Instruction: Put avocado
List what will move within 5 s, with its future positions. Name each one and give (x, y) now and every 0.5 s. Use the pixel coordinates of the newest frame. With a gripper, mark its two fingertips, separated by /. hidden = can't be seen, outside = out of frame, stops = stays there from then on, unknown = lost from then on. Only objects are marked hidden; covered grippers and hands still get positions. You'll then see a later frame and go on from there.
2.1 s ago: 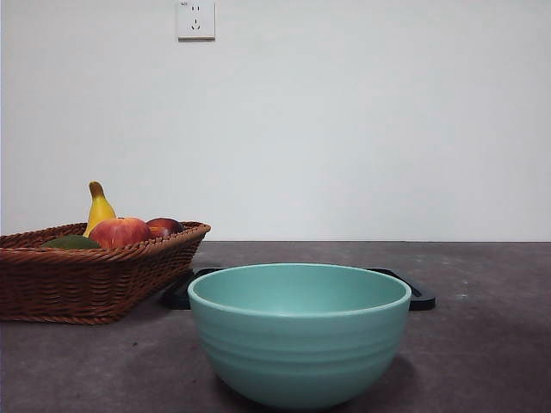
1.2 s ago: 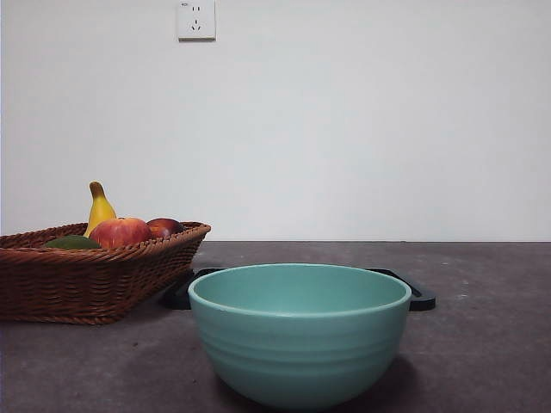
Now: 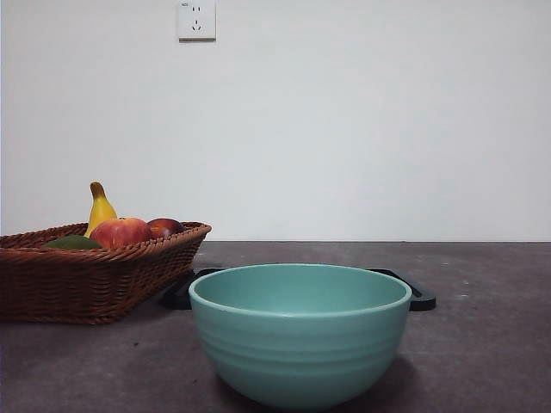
green avocado: (71, 256) (71, 256) (71, 256) (71, 256) (71, 256) (69, 256) (91, 205) (167, 130) (257, 203) (298, 300) (302, 324)
left gripper: outside outside (0, 142)/(59, 129) (10, 213)/(87, 205) (25, 259)/(102, 256) (36, 272)/(94, 271) (70, 213)/(117, 208) (146, 139)/(199, 124) (232, 210)/(294, 199) (274, 301)/(337, 300) (275, 236)/(334, 223)

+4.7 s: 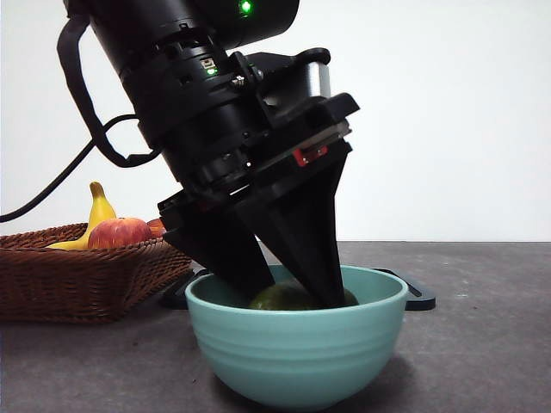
green avocado: (301, 324) (303, 323) (304, 323) (304, 323) (304, 323) (304, 323) (300, 319) (288, 293) (287, 217) (290, 246) (291, 255)
teal bowl: (297, 336) (298, 336) (299, 336) (300, 336) (300, 336) (300, 336) (296, 334) (284, 307) (282, 223) (288, 252) (288, 261)
left gripper: (280, 323)/(341, 325) (272, 182)/(329, 158) (158, 75)/(206, 38) (63, 19)/(103, 2) (50, 4)/(87, 0) stops
right gripper: outside outside outside (449, 82)/(505, 143) (394, 158)/(452, 197) (347, 249)/(393, 261) (337, 297)/(360, 293) (335, 276)/(343, 270) (324, 202)/(330, 200) (325, 236)/(331, 233) (347, 153)/(368, 156)

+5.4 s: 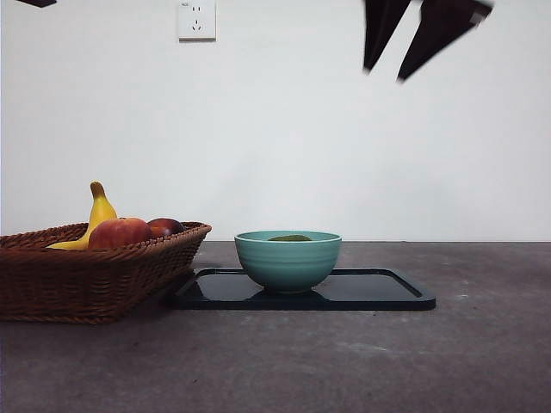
right gripper: (367, 71)/(401, 80) outside (439, 0)/(476, 22) (431, 0)/(467, 5) (430, 0)/(467, 5) (430, 0)/(467, 5) (430, 0)/(467, 5) (430, 0)/(467, 5) (430, 0)/(467, 5) outside outside

